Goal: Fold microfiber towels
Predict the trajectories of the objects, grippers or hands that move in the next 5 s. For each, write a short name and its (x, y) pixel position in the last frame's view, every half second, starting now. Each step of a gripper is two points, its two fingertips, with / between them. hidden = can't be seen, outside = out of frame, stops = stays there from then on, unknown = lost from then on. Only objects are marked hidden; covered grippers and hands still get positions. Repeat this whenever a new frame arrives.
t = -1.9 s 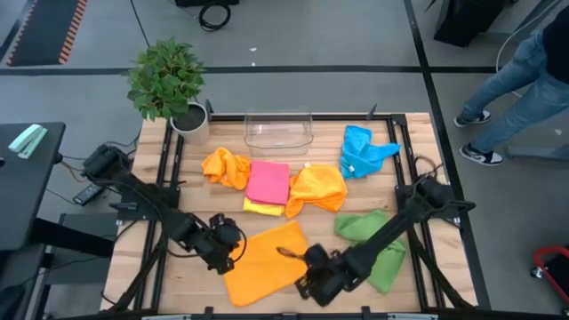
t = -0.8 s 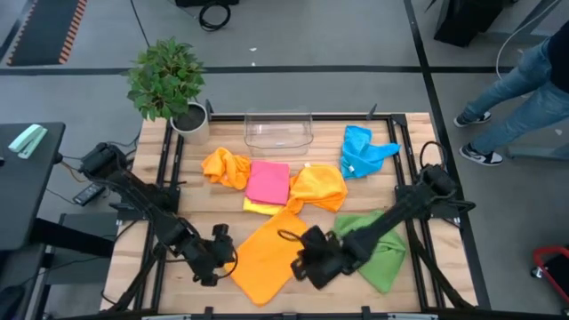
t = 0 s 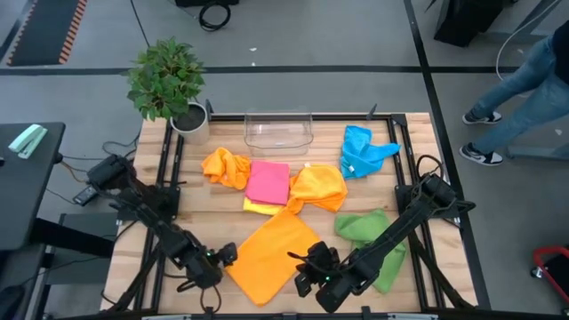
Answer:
orange microfiber towel: (272, 256) (272, 256) (272, 256) (273, 256) (273, 256) (276, 256) (278, 255) (295, 253) (298, 251) (300, 250) (302, 247)
robot's left gripper: (233, 263)/(221, 268) (228, 262)/(226, 263) (229, 263)/(229, 264) (229, 264)/(229, 264) (229, 264)/(228, 264) (229, 264)/(229, 264) (238, 263)/(237, 263) (263, 249)/(263, 249) (276, 240)/(276, 240) (282, 224)/(282, 224) (286, 217)/(286, 218)
robot's right gripper: (298, 267)/(298, 267) (292, 274)/(292, 274) (267, 288)/(267, 283) (260, 308)/(258, 299) (266, 312)/(263, 300) (268, 297)/(268, 292) (268, 298)/(268, 298) (300, 294)/(300, 293) (316, 273)/(316, 273) (321, 260)/(322, 260) (323, 257)/(323, 257)

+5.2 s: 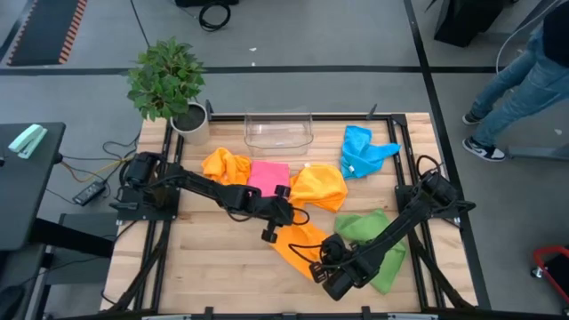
robot's left gripper: (293, 216)/(292, 218) (288, 213)/(286, 226) (271, 231)/(275, 240) (273, 231)/(277, 237) (275, 235)/(278, 241) (275, 241)/(277, 247) (275, 248)/(275, 248) (270, 257)/(271, 257) stops
robot's right gripper: (325, 258)/(325, 258) (326, 257)/(326, 257) (324, 256)/(325, 256) (325, 259)/(325, 259) (323, 258)/(323, 258) (320, 255)/(320, 255) (320, 255)/(320, 255) (328, 250)/(328, 250) (326, 239)/(326, 239) (317, 241)/(326, 236) (308, 266)/(312, 264)

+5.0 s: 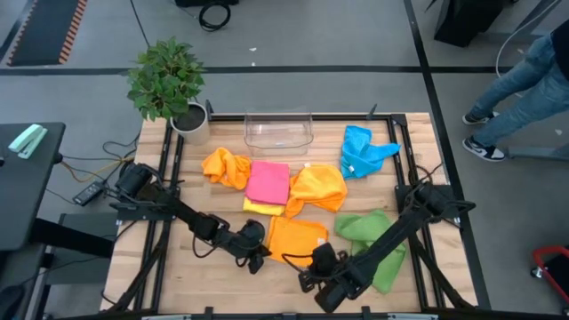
robot's left gripper: (271, 253)/(271, 254) (266, 261)/(267, 263) (266, 253)/(269, 264) (266, 230)/(272, 235) (272, 231)/(277, 235) (273, 227)/(277, 231) (277, 230)/(281, 234) (279, 231)/(279, 231) (270, 233)/(270, 233) (267, 229)/(268, 230) (264, 226)/(268, 233)
robot's right gripper: (308, 266)/(312, 264) (312, 267)/(312, 266) (316, 270)/(316, 270) (315, 272)/(315, 272) (315, 271)/(315, 271) (315, 272)/(315, 271) (315, 272)/(315, 271) (315, 272)/(315, 271) (315, 273)/(315, 273) (308, 266)/(308, 266) (308, 253)/(308, 253)

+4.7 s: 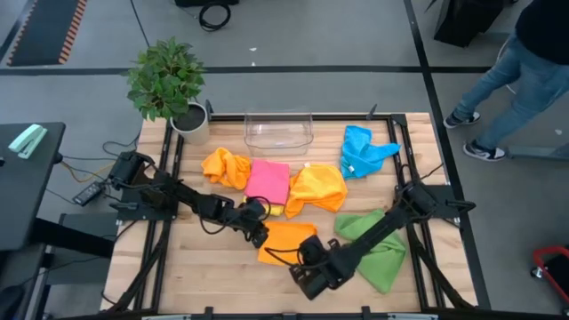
orange microfiber towel: (287, 244) (286, 244) (285, 243) (283, 242) (283, 244) (283, 244) (283, 244) (283, 244) (282, 243) (282, 235) (289, 212)
robot's left gripper: (267, 228)/(268, 230) (264, 223)/(269, 231) (265, 251)/(266, 260) (260, 259)/(261, 265) (266, 261)/(266, 265) (271, 237)/(271, 242) (274, 219)/(273, 234) (275, 219)/(275, 231) (274, 225)/(274, 234) (268, 235)/(268, 235) (283, 201)/(283, 202)
robot's right gripper: (306, 256)/(307, 256) (308, 253)/(309, 253) (308, 251)/(308, 251) (306, 249)/(306, 249) (306, 245)/(306, 245) (315, 236)/(315, 236) (328, 219)/(328, 219) (326, 209)/(326, 209) (327, 203)/(327, 203) (333, 197)/(333, 197) (333, 196)/(333, 196)

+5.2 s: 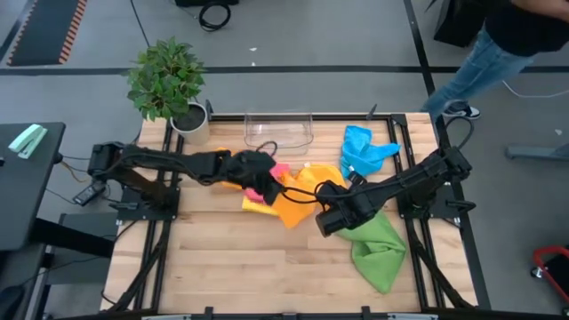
orange microfiber towel: (293, 199) (284, 171) (269, 187) stops
robot's left gripper: (287, 188)/(287, 188) (277, 161)/(278, 162) (260, 187)/(260, 187) (255, 183)/(256, 183) (255, 183)/(256, 183) (255, 183)/(256, 183) (255, 182)/(256, 182) (253, 183)/(254, 183) (254, 181)/(255, 182) (250, 189)/(252, 190) (249, 186)/(255, 189)
robot's right gripper: (333, 194)/(333, 194) (332, 187)/(332, 187) (330, 186)/(330, 186) (287, 203)/(288, 203) (285, 179)/(293, 178) (283, 190)/(290, 189) (269, 207)/(276, 206) (272, 206)/(275, 205) (284, 201)/(284, 201) (283, 213)/(285, 212) (277, 193)/(282, 189)

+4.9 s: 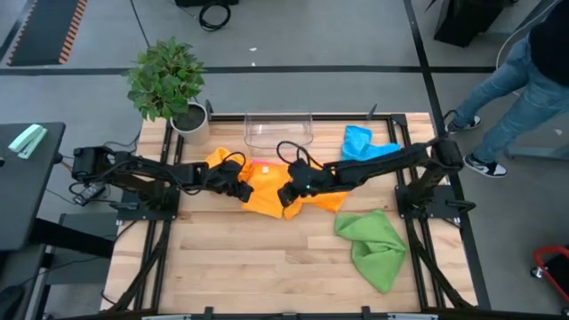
robot's left gripper: (250, 188)/(254, 191) (246, 176)/(253, 182) (257, 172)/(261, 179) (256, 161)/(260, 171) (257, 167)/(261, 177) (258, 165)/(261, 174) (256, 166)/(258, 175) (258, 169)/(260, 177) (259, 174)/(259, 174) (253, 161)/(254, 162) (251, 150)/(253, 158)
robot's right gripper: (279, 191)/(285, 188) (280, 197)/(282, 196) (278, 191)/(280, 190) (278, 191)/(279, 190) (278, 193)/(279, 192) (278, 202)/(279, 200) (278, 202)/(279, 200) (278, 201)/(279, 199) (278, 197)/(279, 196) (278, 199)/(279, 197) (284, 184)/(285, 182)

